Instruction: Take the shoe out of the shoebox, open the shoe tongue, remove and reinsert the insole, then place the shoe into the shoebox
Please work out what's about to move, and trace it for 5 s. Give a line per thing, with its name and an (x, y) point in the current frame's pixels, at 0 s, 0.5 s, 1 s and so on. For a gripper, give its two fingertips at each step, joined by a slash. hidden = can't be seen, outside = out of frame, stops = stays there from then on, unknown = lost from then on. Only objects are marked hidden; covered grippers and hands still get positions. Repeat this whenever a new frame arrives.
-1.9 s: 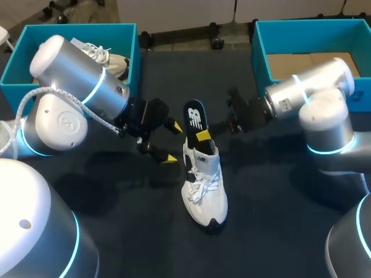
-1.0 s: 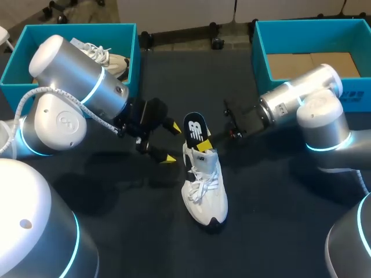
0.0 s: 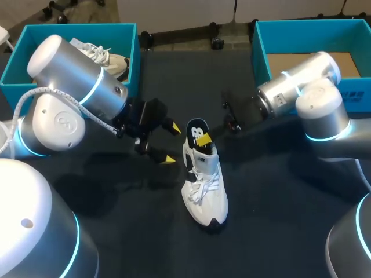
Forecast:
black insole with white logo: (202, 164) (202, 164) (202, 164) (202, 164) (203, 171) (203, 172) (203, 171) (204, 168) stops

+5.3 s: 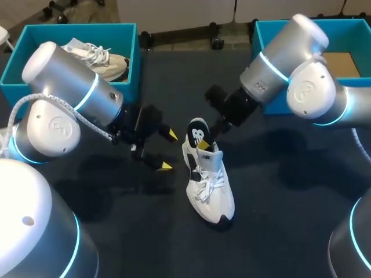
robot's left gripper: (174, 142)/(170, 167) (174, 142)/(170, 167) (174, 143)/(169, 168) (174, 143)/(169, 168) (174, 143)/(169, 168) (173, 143)/(168, 168) (172, 142)/(166, 168) (165, 138)/(158, 164) (149, 125)/(142, 150) (130, 108)/(122, 134) (122, 95)/(114, 122)
robot's right gripper: (200, 149)/(203, 144) (201, 149)/(201, 149) (200, 148)/(200, 147) (201, 153)/(201, 153) (201, 152)/(202, 151) (199, 146)/(201, 144) (200, 136)/(203, 132) (200, 126)/(206, 121) (203, 127)/(203, 127) (204, 129)/(204, 129) (209, 130)/(209, 130)

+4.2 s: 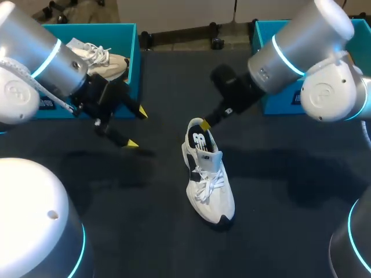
robot's left gripper: (143, 118)/(135, 144) (124, 100)/(116, 126) (122, 96)/(114, 122) stops
robot's right gripper: (203, 129)/(203, 129) (205, 128)/(205, 128) (208, 135)/(208, 135) (206, 133)/(206, 133) (203, 138)/(203, 138) (202, 149)/(202, 149) (203, 152)/(203, 152) (201, 149)/(201, 149) (200, 147)/(200, 147) (200, 139)/(200, 139) (198, 144)/(198, 144)

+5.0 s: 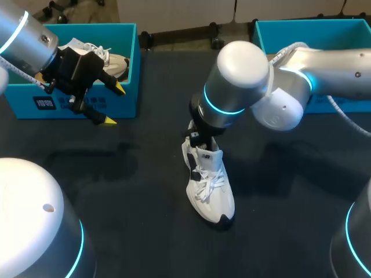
robot's right gripper: (198, 144)/(198, 144) (197, 140)/(197, 140) (201, 139)/(201, 139) (199, 149)/(199, 149) (201, 155)/(201, 155) (201, 156)/(201, 156) (195, 151)/(195, 151) (195, 151)/(195, 151) (198, 146)/(198, 146) (204, 147)/(204, 147) (205, 152)/(205, 152)

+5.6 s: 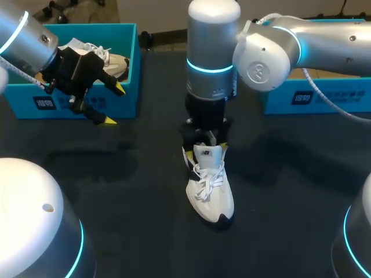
robot's right gripper: (192, 157)/(217, 151) (190, 159)/(219, 152) (189, 152)/(219, 146) (190, 150)/(223, 145) (191, 165)/(217, 163) (199, 167)/(212, 167) (203, 157)/(209, 156) (202, 153)/(209, 152) (203, 152)/(208, 151) (200, 143)/(210, 140) (194, 144)/(217, 128)

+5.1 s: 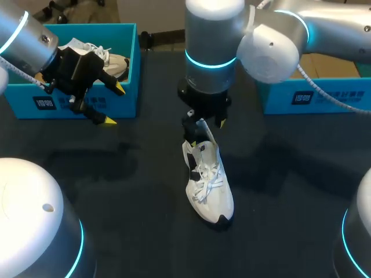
white sneaker: (207, 174) (207, 174) (207, 174) (207, 174) (207, 174) (205, 168) (208, 152) (220, 126) (230, 113) (233, 114) (232, 114)
robot's right gripper: (194, 144)/(216, 127) (198, 138)/(207, 114) (199, 134)/(198, 108) (201, 139)/(199, 115) (200, 136)/(198, 123) (199, 130)/(199, 126) (199, 108)/(199, 105) (212, 82)/(212, 79) (218, 71)/(218, 68) (219, 72)/(219, 68) (224, 64)/(223, 60)

